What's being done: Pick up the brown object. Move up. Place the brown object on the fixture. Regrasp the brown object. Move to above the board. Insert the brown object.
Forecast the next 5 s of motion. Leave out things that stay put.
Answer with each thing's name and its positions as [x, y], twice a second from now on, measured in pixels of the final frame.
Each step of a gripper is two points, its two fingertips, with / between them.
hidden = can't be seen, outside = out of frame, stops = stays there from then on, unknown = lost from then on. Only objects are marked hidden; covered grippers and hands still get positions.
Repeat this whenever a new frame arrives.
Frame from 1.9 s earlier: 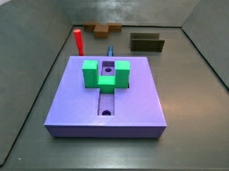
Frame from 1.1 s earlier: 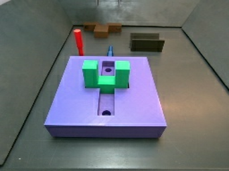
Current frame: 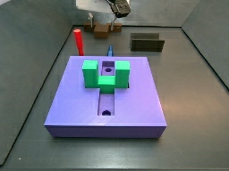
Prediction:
brown T-shaped block: [102, 30] [102, 30] [103, 29] [102, 29] [102, 29] [103, 26] [103, 23] [104, 19] [108, 17] [112, 14] [121, 9]
gripper: [111, 29]/[93, 26] [111, 33]/[93, 30] [107, 36]/[96, 34] [105, 36]/[97, 35] [104, 36]/[96, 35] [105, 36]/[97, 35] [104, 26]/[96, 25] [104, 26]/[96, 25] [111, 23]/[102, 22] [115, 17]/[106, 17] [126, 7]/[116, 7]

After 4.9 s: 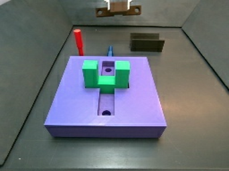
brown T-shaped block: [119, 9] [128, 6] [134, 7] [141, 17] [146, 21] [148, 25] [150, 31] [150, 34] [148, 35] stops
gripper: [124, 9]/[114, 9] [134, 1]/[123, 2] [140, 2]/[129, 3] [146, 14]/[134, 15] [155, 17]/[143, 18] [156, 22]/[145, 22] [158, 28]/[148, 28] [157, 29]/[147, 30] [157, 32]/[146, 32] [163, 32]/[139, 32] [171, 18]/[147, 18]

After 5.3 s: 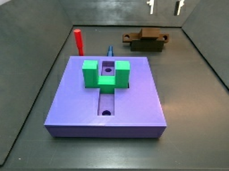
gripper: [176, 14]/[151, 14] [181, 7]/[156, 6] outside outside outside outside [172, 6]/[148, 4] [166, 20]/[143, 16] [160, 29]/[138, 26] [156, 36]/[134, 32] [157, 37]/[135, 32]

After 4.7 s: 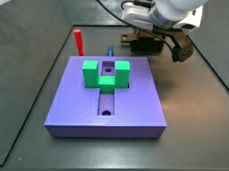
brown T-shaped block: [145, 36] [145, 36] [145, 36] [144, 33] [144, 33] [145, 30] [147, 18] hidden hidden hidden hidden
gripper: [157, 36]/[135, 32] [157, 36]/[135, 32] [155, 37]/[134, 34] [150, 35]/[140, 33] [150, 36]/[140, 34] [149, 35]/[139, 34] [154, 20]/[143, 18] outside outside outside outside

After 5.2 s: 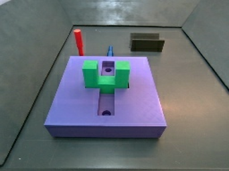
brown T-shaped block: hidden hidden hidden hidden [123, 31] [125, 38] [124, 41] [120, 42] [110, 47] [104, 54] [105, 64]
gripper: outside outside outside outside [130, 15]/[112, 9] [131, 20]/[117, 14] [125, 24]/[117, 16] [119, 27]/[117, 18] [113, 31]/[113, 23] [103, 38]/[105, 29] [103, 48]/[105, 38]

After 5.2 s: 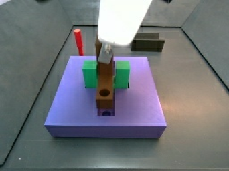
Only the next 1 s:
brown T-shaped block: [105, 69] [106, 76] [107, 81]
gripper: [104, 55]/[106, 45] [106, 65]/[107, 55] [106, 71]/[107, 61]

